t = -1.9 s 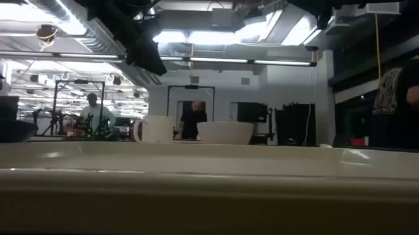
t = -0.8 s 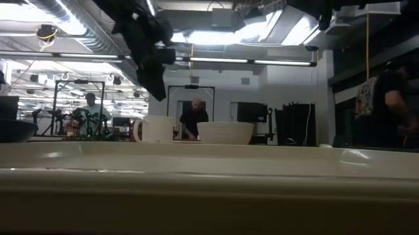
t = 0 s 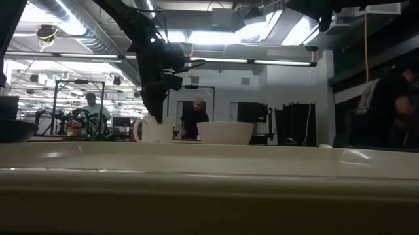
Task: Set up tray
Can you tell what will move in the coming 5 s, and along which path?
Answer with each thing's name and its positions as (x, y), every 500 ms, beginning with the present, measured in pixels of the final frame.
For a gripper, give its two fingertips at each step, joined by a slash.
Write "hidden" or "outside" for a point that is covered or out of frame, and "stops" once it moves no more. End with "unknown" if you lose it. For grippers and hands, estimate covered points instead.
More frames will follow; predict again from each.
white mug: (156, 131) (156, 131) (167, 110) (178, 89) (198, 37) (184, 12) (154, 39) (139, 90) (127, 114) (116, 123) (115, 125)
left gripper: (160, 124)/(160, 120) (158, 124)/(158, 122) (169, 103)/(169, 100) (180, 81)/(180, 78) (199, 24)/(198, 21) outside (138, 32)/(143, 30) (137, 75)/(140, 73) (127, 100)/(131, 98) (116, 111)/(121, 108) (114, 111)/(122, 109)

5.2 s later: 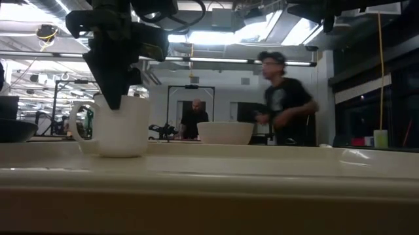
dark blue plate: (5, 131) (5, 131) (5, 131) (5, 131) (5, 131) (6, 131) (12, 132) (15, 133) (10, 118) (5, 103) (4, 82)
left gripper: (115, 110)/(124, 108) (115, 54)/(128, 48) (116, 20)/(130, 12) outside outside outside outside outside outside outside outside

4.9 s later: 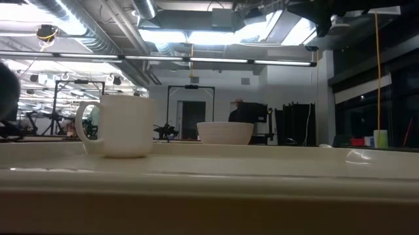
dark blue plate: (1, 91) (16, 43) (75, 27) (100, 40) (92, 66) (88, 93) (102, 107) (119, 112) (117, 123) (110, 132) (105, 141)
left gripper: outside outside outside outside outside (1, 75)/(10, 69) (14, 83)/(24, 77) (28, 98)/(40, 93) (11, 121)/(25, 115) (3, 139)/(18, 132) (3, 149)/(24, 141)
right gripper: (287, 9)/(288, 3) (287, 9)/(288, 3) (287, 8)/(288, 3) (287, 8)/(289, 3) (290, 4)/(292, 1) (291, 2)/(293, 0) stops

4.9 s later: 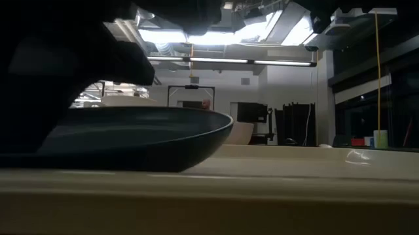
dark blue plate: (105, 140) (105, 146) (105, 149) stops
white ribbed bowl: (225, 134) (225, 134) (225, 134) (225, 134) (225, 134) (225, 134) (225, 134) (225, 134) (227, 134) (216, 121) (201, 65)
left gripper: (1, 160)/(23, 152) (11, 103)/(28, 97) (46, 67)/(58, 62) (119, 63)/(125, 58) (191, 58)/(192, 53) (222, 91)/(220, 87) (226, 119)/(224, 116) (227, 132)/(226, 127) (227, 135)/(226, 132) (215, 118)/(215, 115) (208, 52)/(207, 49)
right gripper: (292, 1)/(294, 0) (292, 4)/(294, 1) (293, 6)/(295, 1) outside outside outside outside outside outside outside (303, 5)/(305, 1)

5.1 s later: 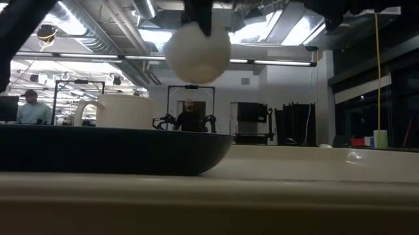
white ribbed bowl: (198, 52) (174, 28) (136, 32) (124, 61) (111, 80) (97, 90) stops
left gripper: (208, 37)/(206, 33) outside outside (88, 48)/(96, 46) (75, 61)/(88, 58) (66, 67)/(84, 63) (100, 23)/(113, 16) outside outside outside outside

